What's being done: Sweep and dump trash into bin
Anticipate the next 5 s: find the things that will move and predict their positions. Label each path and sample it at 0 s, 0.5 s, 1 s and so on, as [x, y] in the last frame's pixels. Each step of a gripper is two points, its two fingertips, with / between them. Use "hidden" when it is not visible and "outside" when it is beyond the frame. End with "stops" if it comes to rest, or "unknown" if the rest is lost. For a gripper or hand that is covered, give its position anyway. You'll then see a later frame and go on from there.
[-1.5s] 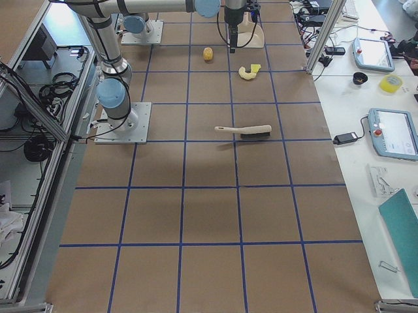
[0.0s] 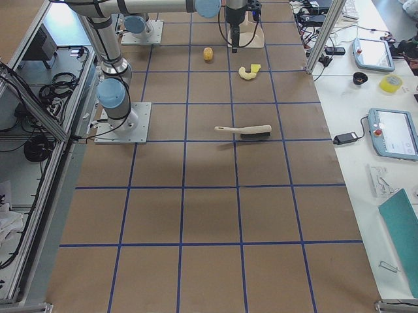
robot's left gripper: outside outside outside outside outside outside [241, 6]/[255, 7] [242, 9]/[255, 10] [241, 10]/[254, 11] [239, 12]/[252, 14] [241, 14]/[249, 15]
robot's right gripper: [233, 40]/[234, 53] [234, 42]/[235, 54] [238, 54]/[239, 68] [237, 71]/[239, 86] [238, 86]/[240, 101] [234, 104]/[236, 118] [226, 116]/[228, 130] [224, 121]/[226, 134] [224, 122]/[227, 135] [225, 124]/[227, 135] [225, 125]/[226, 136]

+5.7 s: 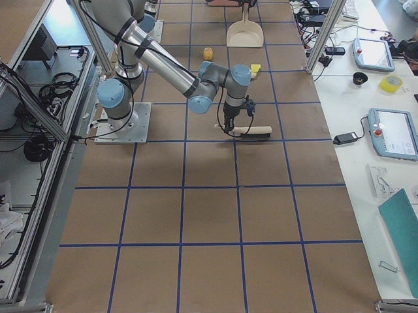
cream hand brush with black bristles: [245, 131] [246, 130] [248, 125] [252, 110] [256, 95] [254, 85] [249, 81] [244, 77] [241, 74] [239, 70] [239, 68]
beige dustpan: [246, 32] [248, 30] [250, 29] [252, 30] [254, 30] [255, 34] [254, 39] [254, 44] [253, 48] [251, 53] [252, 55]
yellow sponge piece: [255, 68] [255, 68] [255, 68] [255, 68] [255, 68] [255, 68] [255, 68] [255, 67] [255, 62] [255, 58] [256, 55]
pale curved bread piece: [247, 74] [247, 74] [247, 74] [247, 74] [247, 74] [247, 74] [246, 74] [246, 73] [244, 68] [242, 64] [243, 61]
robot's left gripper: [243, 14]/[248, 15] [244, 11]/[249, 12] [246, 8]/[250, 8] [248, 5]/[253, 5] [250, 7]/[255, 7] [246, 10]/[251, 11] [243, 15]/[248, 15] [246, 21]/[251, 21] [244, 26]/[249, 26] [243, 31]/[248, 31] [245, 33]/[250, 33]
robot's right gripper: [226, 128]/[226, 134] [226, 129]/[227, 133] [229, 126]/[229, 130] [239, 108]/[239, 112] [239, 92]/[240, 95] [235, 80]/[235, 83] [230, 77]/[231, 80] [227, 76]/[227, 78] [225, 74]/[225, 77] [223, 72]/[223, 75] [221, 66]/[221, 69]

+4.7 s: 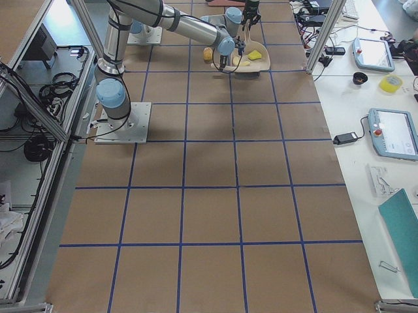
cream hand brush with black bristles: [238, 69] [240, 66] [241, 64] [242, 61] [236, 61] [225, 66] [217, 65] [211, 63] [206, 61] [205, 59] [205, 57]
beige dustpan: [251, 55] [253, 55] [256, 56] [257, 56] [256, 50] [252, 36] [240, 33] [225, 34] [214, 35] [213, 39] [211, 43]
yellow sponge piece: [255, 55] [257, 55] [259, 55] [261, 55] [259, 50] [256, 36] [244, 33] [230, 33] [218, 34] [217, 37] [215, 40]
pale curved bread piece: [241, 62] [244, 61] [247, 60] [249, 60] [247, 54] [243, 41] [232, 38] [217, 38] [206, 39] [204, 42] [202, 44]
robot's left gripper: [243, 32]/[248, 32] [246, 35]/[251, 35] [248, 38]/[253, 38] [248, 38]/[253, 38] [248, 32]/[253, 32] [245, 18]/[250, 18] [229, 11]/[234, 12] [214, 11]/[219, 11] [208, 16]/[212, 16] [204, 17]/[208, 17] [204, 21]/[209, 21]
robot's right gripper: [221, 69]/[221, 72] [222, 65]/[222, 67] [226, 61]/[225, 64] [224, 58]/[223, 61] [218, 57]/[218, 60] [205, 63]/[205, 66] [200, 62]/[199, 65] [192, 60]/[191, 62] [189, 57]/[188, 60] [188, 56]/[188, 59] [189, 54]/[188, 56]

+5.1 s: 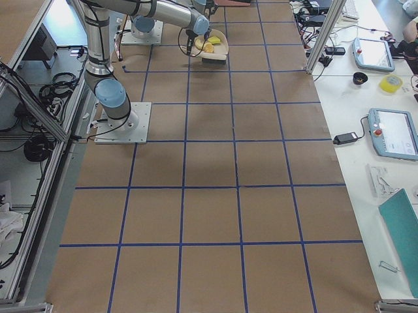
cream hand brush with black bristles: [205, 56] [207, 55] [208, 53] [214, 56] [225, 64] [235, 75] [245, 91] [255, 108] [257, 121] [255, 127] [254, 128]
beige dustpan: [211, 44] [211, 46] [211, 49] [214, 47] [221, 41] [228, 34] [233, 21] [239, 9] [240, 2] hidden hidden
yellow sponge piece: [214, 40] [214, 43] [215, 46] hidden hidden hidden hidden [243, 4] hidden hidden hidden
pale curved bread piece: [202, 45] [203, 48] [204, 51] hidden hidden hidden hidden [232, 10] hidden hidden hidden
orange bread roll: [208, 48] [210, 49] [212, 50] hidden hidden hidden hidden [249, 7] hidden hidden hidden
robot's left gripper: [204, 22]/[209, 22] [205, 27]/[210, 27] [207, 31]/[212, 31] [210, 32]/[215, 32] [212, 29]/[218, 29] [223, 16]/[228, 16] [230, 3]/[235, 3] outside outside outside outside
robot's right gripper: [189, 52]/[189, 55] [191, 46]/[190, 49] [192, 48]/[192, 50] [196, 49]/[196, 51] [203, 54]/[203, 56] [218, 72]/[218, 75] [231, 87]/[230, 91] [237, 106]/[237, 110] [238, 120]/[238, 123] [235, 125]/[236, 129] [234, 127]/[235, 130]

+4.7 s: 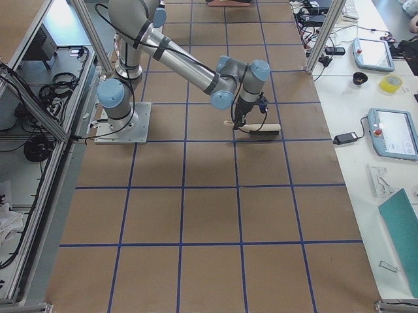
robot's right gripper: [235, 126]/[235, 130] [234, 127]/[235, 130] [234, 126]/[235, 131] [234, 123]/[236, 133] [241, 111]/[242, 124] [238, 87]/[240, 102] [236, 64]/[238, 78] [230, 48]/[232, 61] stops

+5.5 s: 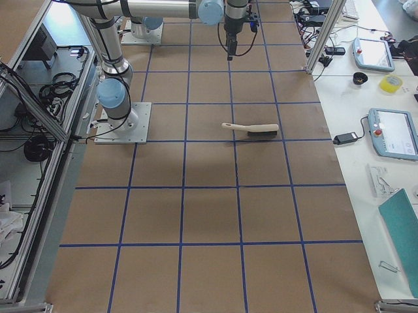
beige dustpan: hidden hidden hidden [260, 12] [256, 18] [249, 26] [248, 30] stops
robot's left gripper: outside outside outside outside outside/[255, 0] [248, 6]/[253, 7] [245, 9]/[250, 9] [243, 13]/[247, 14] [242, 13]/[247, 13] [242, 11]/[250, 11] outside
robot's right gripper: [228, 48]/[230, 61] [234, 50]/[235, 63] [235, 50]/[237, 63] [230, 48]/[232, 61] [223, 46]/[224, 59] [222, 45]/[222, 58] [222, 46]/[222, 58] [221, 45]/[222, 57] [221, 45]/[222, 57] [222, 45]/[222, 57] [225, 48]/[226, 61]

